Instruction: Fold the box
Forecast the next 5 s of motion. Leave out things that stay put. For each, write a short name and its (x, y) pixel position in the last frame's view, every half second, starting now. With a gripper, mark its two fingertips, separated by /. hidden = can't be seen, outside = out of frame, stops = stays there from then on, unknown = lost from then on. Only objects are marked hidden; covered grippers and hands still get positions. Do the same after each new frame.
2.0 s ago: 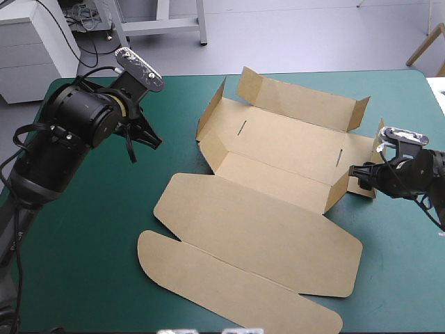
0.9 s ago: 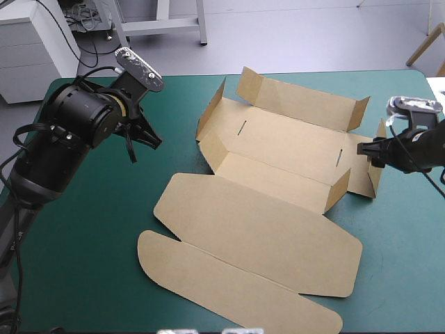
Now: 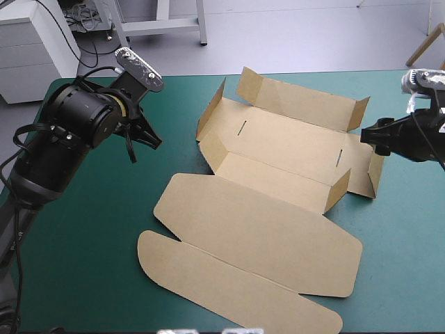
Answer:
brown cardboard box: (264, 203) (264, 203) (264, 203) (264, 203) (268, 203) (274, 202) (279, 202) (289, 198) (267, 194) (246, 201) (235, 207)
left gripper: (160, 142)/(156, 148) (160, 142)/(156, 148) (160, 142)/(156, 148) (160, 142)/(156, 148) (160, 141)/(156, 147) (161, 141)/(157, 146) (161, 140)/(157, 146) (137, 128)/(134, 134) (124, 124)/(122, 130) (125, 128)/(123, 134) (126, 131)/(123, 136)
right gripper: (372, 126)/(375, 149) (355, 149)/(360, 170) (346, 155)/(342, 175) (343, 164)/(332, 180) (345, 167)/(333, 181) (347, 168)/(339, 178) (350, 169)/(345, 175) (335, 148)/(332, 153) (292, 139)/(290, 143) (257, 141)/(256, 146) (236, 139)/(235, 147)

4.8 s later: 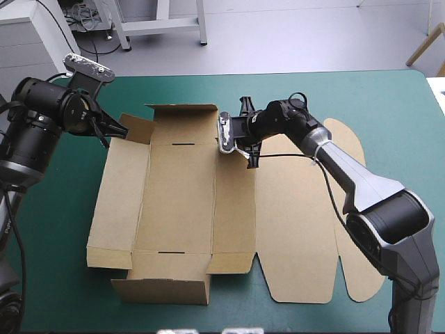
left gripper: (126, 131)/(123, 136) (126, 131)/(123, 136) (126, 131)/(123, 136) (126, 131)/(123, 136) (124, 132)/(121, 137) (99, 128)/(97, 135) (47, 146)/(41, 159) (35, 171)/(15, 188) (64, 191)/(39, 208) (100, 203)/(80, 219) (126, 206)/(106, 218)
right gripper: (237, 143)/(237, 148) (234, 135)/(233, 147) (245, 121)/(243, 138) (279, 97)/(274, 116) (328, 102)/(325, 115) (364, 130)/(365, 137) (369, 142)/(370, 149) (362, 145)/(363, 152) stops

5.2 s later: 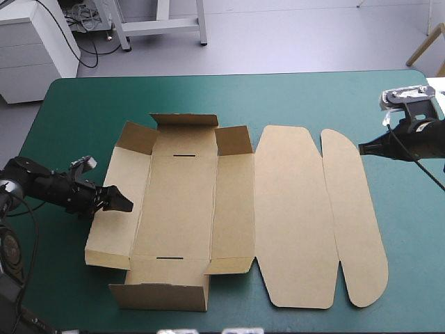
brown cardboard box: (235, 212) (236, 212) (241, 216) (254, 219) (260, 220) (254, 226) (245, 234) (238, 240) stops
left gripper: (133, 207)/(113, 217) (130, 211)/(122, 217) (135, 208)/(132, 213) (150, 184)/(147, 189) (169, 156)/(166, 159) (182, 151)/(179, 155) (190, 159)/(188, 163) (196, 166)/(195, 170) (197, 169)/(195, 173) stops
right gripper: (360, 146)/(361, 153) (360, 146)/(361, 153) (361, 145)/(361, 152) (368, 143)/(369, 151) (374, 145)/(374, 153) (374, 147)/(374, 156) (372, 149)/(373, 158) (369, 148)/(370, 158) (359, 133)/(362, 150) (344, 92)/(357, 109) (322, 93)/(337, 102)

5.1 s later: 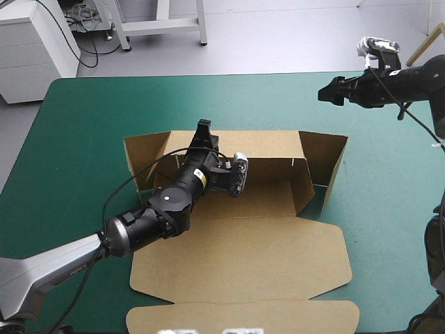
left gripper: (198, 171)/(197, 175) (198, 171)/(197, 175) (198, 171)/(196, 175) (197, 171)/(196, 175) (197, 171)/(196, 175) (197, 171)/(196, 175) (197, 171)/(196, 175) (197, 171)/(196, 175) (202, 172)/(200, 176) (214, 173)/(209, 189) (229, 174)/(219, 205)
right gripper: (318, 95)/(334, 102) (312, 116)/(339, 121) (312, 138)/(335, 145) (315, 154)/(331, 163) (312, 168)/(329, 181) (309, 177)/(328, 192) (285, 182)/(302, 195) (283, 182)/(298, 194) (291, 178)/(299, 187) (291, 177)/(298, 184) (290, 178)/(297, 182)

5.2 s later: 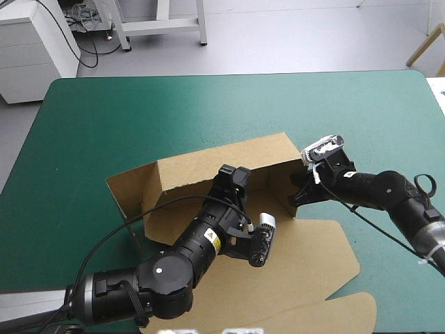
brown cardboard box: (241, 249) (241, 249) (241, 249) (255, 243) (264, 232) (264, 229) (265, 231) (261, 232) stops
left gripper: (235, 175)/(224, 212) (211, 161)/(204, 203) (168, 126)/(171, 161) (105, 119)/(106, 135) (88, 122)/(86, 129) (89, 122)/(86, 129) (89, 123)/(87, 130) (89, 126)/(86, 133) stops
right gripper: (290, 178)/(296, 182) (290, 178)/(296, 182) (290, 178)/(296, 182) (300, 170)/(305, 173) (309, 159)/(314, 160) (307, 149)/(312, 150) (301, 140)/(306, 141) (296, 138)/(308, 139) (293, 140)/(309, 141) (291, 148)/(309, 147) (289, 156)/(309, 152)

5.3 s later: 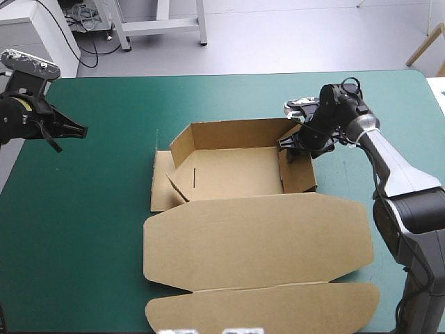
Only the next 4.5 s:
brown cardboard box: (258, 232) (268, 237) (280, 228) (289, 205) (292, 202) (289, 202) (288, 198) (292, 189) (295, 181) (290, 184)
left gripper: (86, 129)/(84, 136) (85, 130)/(83, 137) (78, 136)/(77, 142) (81, 160)/(81, 166) (104, 164)/(104, 170) (139, 165)/(139, 170) (166, 162)/(166, 167) (180, 153)/(180, 158) (190, 141)/(190, 146) (200, 140)/(200, 145)
right gripper: (289, 161)/(309, 156) (295, 160)/(302, 158) (308, 147)/(313, 145) (330, 124)/(335, 124) (335, 119)/(340, 119) (333, 119)/(338, 119) (333, 115)/(338, 115) (336, 108)/(341, 108) (335, 99)/(340, 100) (323, 97)/(327, 98)

